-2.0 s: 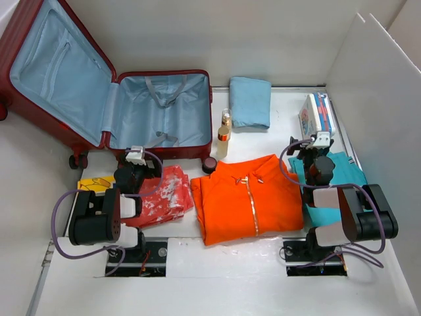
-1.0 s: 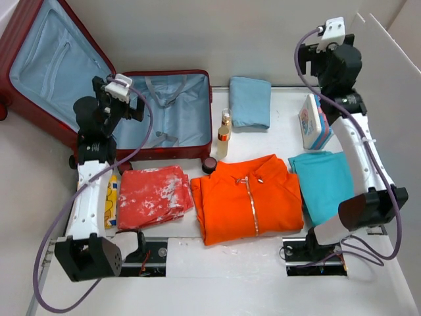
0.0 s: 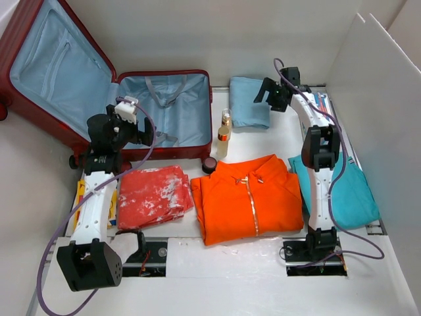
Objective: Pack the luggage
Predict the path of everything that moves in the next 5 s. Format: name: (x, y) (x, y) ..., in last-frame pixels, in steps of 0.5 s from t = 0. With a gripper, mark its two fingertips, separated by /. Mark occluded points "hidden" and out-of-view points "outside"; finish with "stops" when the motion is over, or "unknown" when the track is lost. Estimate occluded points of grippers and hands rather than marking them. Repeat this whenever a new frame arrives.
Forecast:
light blue folded cloth: (250, 103) (250, 103) (246, 102) (242, 102) (241, 92) (240, 77) (240, 62) (211, 52) (200, 79) (188, 106) (186, 115)
robot's left gripper: (131, 118)/(155, 126) (132, 117)/(156, 125) (133, 117)/(156, 126) (132, 117)/(156, 126) (134, 117)/(157, 126) (140, 114)/(160, 125) (142, 102)/(163, 114) (124, 106)/(149, 111) (113, 110)/(139, 111) (113, 109)/(140, 111) (130, 106)/(150, 111)
robot's right gripper: (255, 102)/(270, 109) (259, 101)/(275, 108) (251, 106)/(264, 114) (249, 109)/(252, 112) (252, 89)/(255, 92) (258, 78)/(261, 82) (257, 61)/(260, 64) (194, 44)/(197, 45) (185, 107)/(189, 108) (187, 104)/(199, 107) (197, 82)/(216, 83)

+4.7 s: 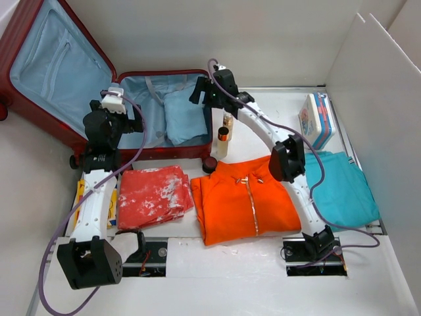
cream bottle with gold cap: (223, 142) (223, 142) (223, 142) (223, 142) (223, 142) (221, 143) (206, 139) (184, 134) (174, 134) (181, 142) (181, 144)
robot's left gripper: (114, 109)/(141, 112) (150, 92)/(165, 99) (178, 107)/(191, 120) (212, 121)/(215, 144) (225, 132)/(230, 151) (229, 132)/(232, 139) (224, 122)/(226, 129) (178, 102)/(183, 110) (183, 136)/(186, 144) (194, 127)/(199, 147) (192, 126)/(193, 129)
robot's right gripper: (190, 99)/(207, 102) (204, 69)/(222, 67) (231, 110)/(248, 104) (245, 115)/(261, 109) (254, 119)/(271, 112) (259, 118)/(276, 111) (259, 119)/(277, 112) (252, 120)/(269, 112) stops

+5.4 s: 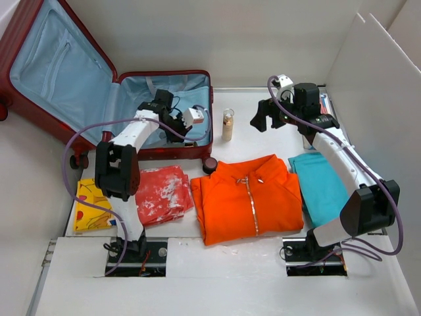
cream bottle with clear cap: (227, 124) (227, 124) (227, 124) (227, 124) (227, 118) (222, 105) hidden hidden (143, 137) (140, 140) (140, 141)
robot's left gripper: (184, 140)/(185, 141) (191, 137)/(193, 140) (213, 105)/(220, 125) (227, 112)/(237, 128) (233, 118)/(237, 124) (199, 68)/(205, 76) (144, 126)/(149, 133) (142, 135)/(145, 142) (151, 132)/(154, 149) (154, 123)/(155, 141) (151, 116)/(158, 129)
robot's right gripper: (250, 122)/(268, 115) (251, 123)/(268, 115) (251, 121)/(269, 113) (256, 121)/(274, 113) (259, 120)/(277, 113) (257, 119)/(274, 111) (251, 122)/(267, 115) (250, 122)/(267, 115) (251, 123)/(268, 115) (252, 120)/(269, 112) (266, 98)/(288, 94)

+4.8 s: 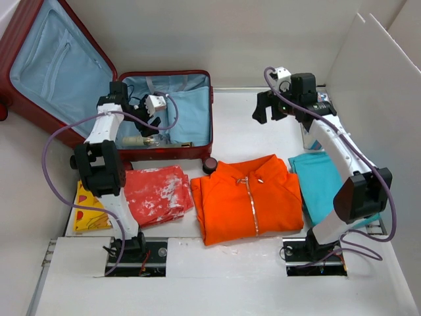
white and blue first aid kit: (317, 121) (317, 121) (315, 121) (316, 121) (317, 121) (314, 120) (296, 95) (252, 72) (221, 74) (219, 79) (218, 84)
robot's left gripper: (154, 118)/(159, 132) (152, 101)/(163, 116) (149, 98)/(162, 112) (150, 100)/(162, 114) (151, 101)/(163, 115) (155, 105)/(165, 120) (165, 78)/(180, 96) (200, 79)/(203, 92) (207, 84)/(207, 98) (211, 89)/(211, 99) (211, 94)/(211, 102)
robot's right gripper: (253, 115)/(271, 108) (312, 86)/(336, 87) (320, 110)/(340, 113) (315, 109)/(335, 112) (314, 116)/(336, 117) (309, 124)/(324, 125) (294, 106)/(306, 109) (235, 82)/(239, 75) (227, 86)/(226, 76) (222, 92)/(221, 83) (222, 95)/(221, 88)

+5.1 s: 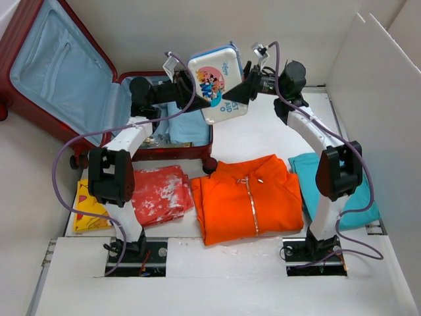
white and blue first aid kit: (218, 84) (211, 90) (181, 95) (148, 97) (149, 106) (152, 106) (151, 102) (151, 104) (151, 106) (151, 106) (147, 107)
robot's left gripper: (211, 95)/(211, 102) (199, 98)/(204, 99) (176, 104)/(183, 101) (130, 104)/(142, 102) (141, 104)/(149, 102) (142, 109)/(148, 103) (141, 104)/(146, 96) (125, 99)/(138, 87) (125, 97)/(147, 99) (147, 83)/(168, 93) (147, 97)/(166, 106)
robot's right gripper: (221, 96)/(221, 88) (213, 102)/(216, 99) (216, 106)/(220, 107) (225, 110)/(231, 112) (229, 109)/(236, 110) (229, 107)/(237, 108) (228, 101)/(238, 100) (224, 104)/(233, 101) (222, 109)/(230, 105) (223, 117)/(232, 113) (224, 118)/(233, 114)

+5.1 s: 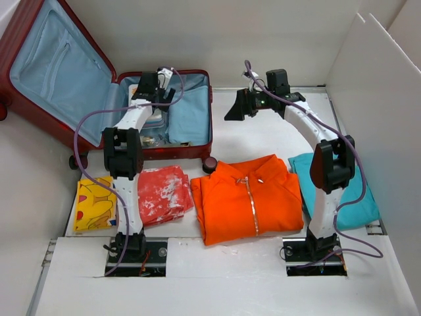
white and blue first aid kit: (146, 107) (138, 107) stops
yellow cartoon print cloth: (95, 203) (95, 203) (95, 203) (95, 203) (95, 203) (95, 203) (95, 203) (95, 203) (98, 203) (98, 199) (102, 181)
robot's left gripper: (143, 97)/(163, 105) (137, 95)/(155, 105) (139, 75)/(159, 87) (102, 89)/(126, 97) (54, 190)/(80, 180) (79, 211)/(102, 201) (73, 209)/(97, 200) (83, 206)/(94, 202) (93, 203)/(96, 202) (94, 199)/(97, 200) (100, 184)/(102, 186)
robot's right gripper: (224, 118)/(233, 114) (225, 117)/(233, 112) (248, 114)/(263, 111) (249, 123)/(266, 119) (230, 123)/(246, 116) (224, 127)/(239, 118) (220, 134)/(235, 123) (223, 134)/(238, 122) (226, 131)/(242, 120) stops

